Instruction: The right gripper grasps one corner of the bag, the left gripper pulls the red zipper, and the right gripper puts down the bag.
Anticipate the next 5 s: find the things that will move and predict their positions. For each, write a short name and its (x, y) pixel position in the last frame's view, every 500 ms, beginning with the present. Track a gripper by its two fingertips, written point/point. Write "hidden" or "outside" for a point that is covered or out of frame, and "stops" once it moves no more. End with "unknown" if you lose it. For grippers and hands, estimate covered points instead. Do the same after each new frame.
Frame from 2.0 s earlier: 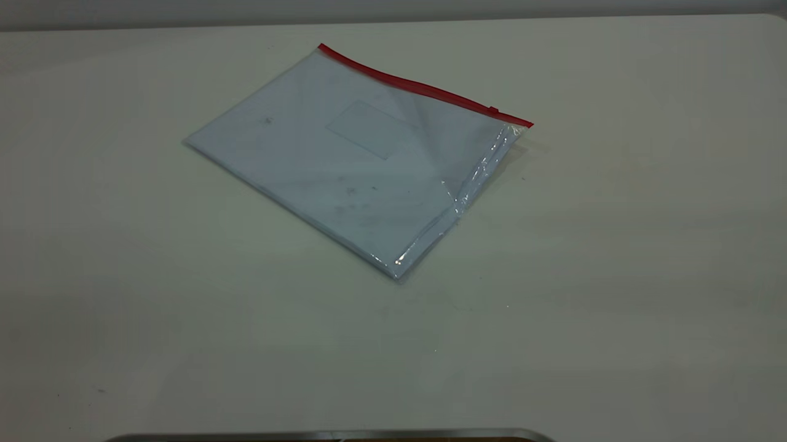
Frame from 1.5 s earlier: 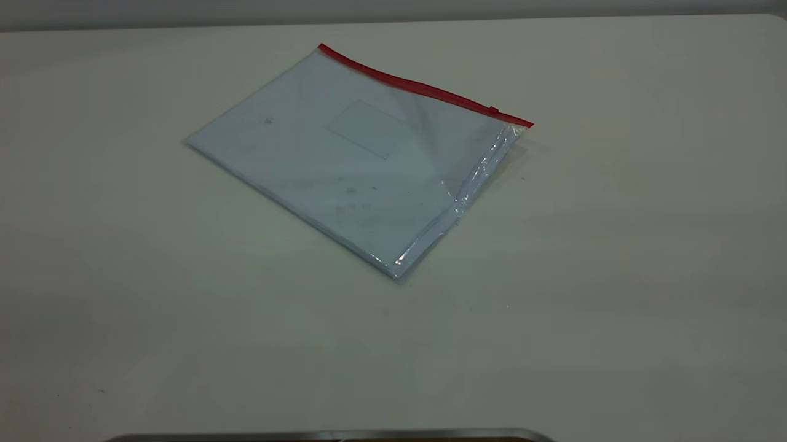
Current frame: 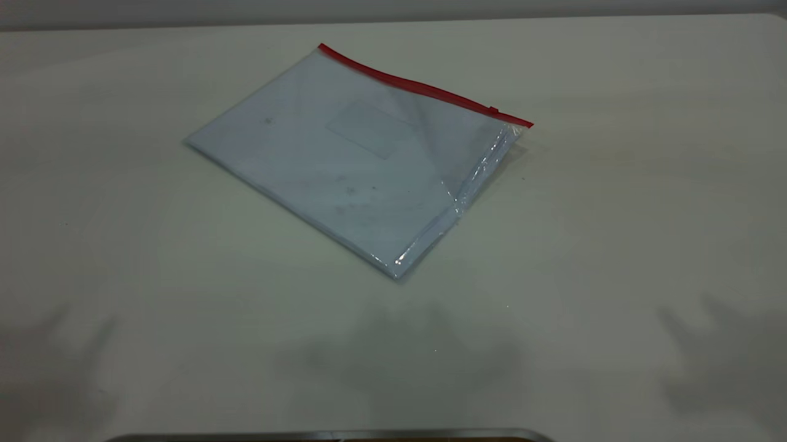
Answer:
clear plastic bag with red zipper: (358, 155) (358, 155) (358, 155) (358, 155) (365, 183) (379, 234) (339, 220) (301, 212) (293, 214) (296, 208) (315, 181)
robot's left gripper: outside outside outside outside outside outside (218, 26)/(248, 25) (366, 75)/(378, 80) (393, 87)/(403, 92) (403, 90)/(404, 91) (372, 64)/(373, 64)
robot's right gripper: outside (615, 39)/(649, 49) (524, 120)/(549, 132) (500, 123)/(524, 134) (468, 127)/(479, 133) (471, 213)/(473, 213) (440, 107)/(442, 107) (388, 115)/(390, 115) (383, 119)/(385, 118) (385, 112)/(386, 112) (399, 63)/(400, 63)

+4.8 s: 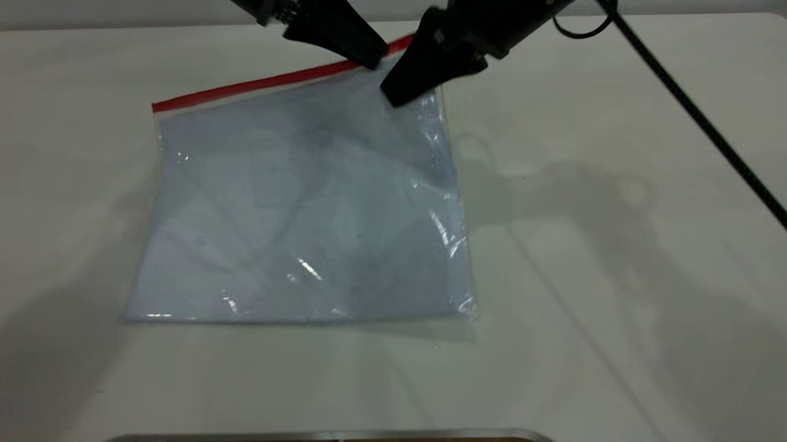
clear plastic bag with red zipper: (304, 194) (339, 154) (377, 111) (406, 88) (447, 134) (460, 172) (457, 179) stops
robot's left gripper: (391, 75)/(392, 76) (324, 59)/(325, 59) (254, 76)/(255, 77) (207, 99)/(209, 100) outside outside outside outside outside outside outside
robot's right gripper: (397, 89)/(399, 88) (403, 6)/(404, 6) outside outside outside (598, 78)/(626, 78) (620, 69)/(645, 82) outside outside outside outside

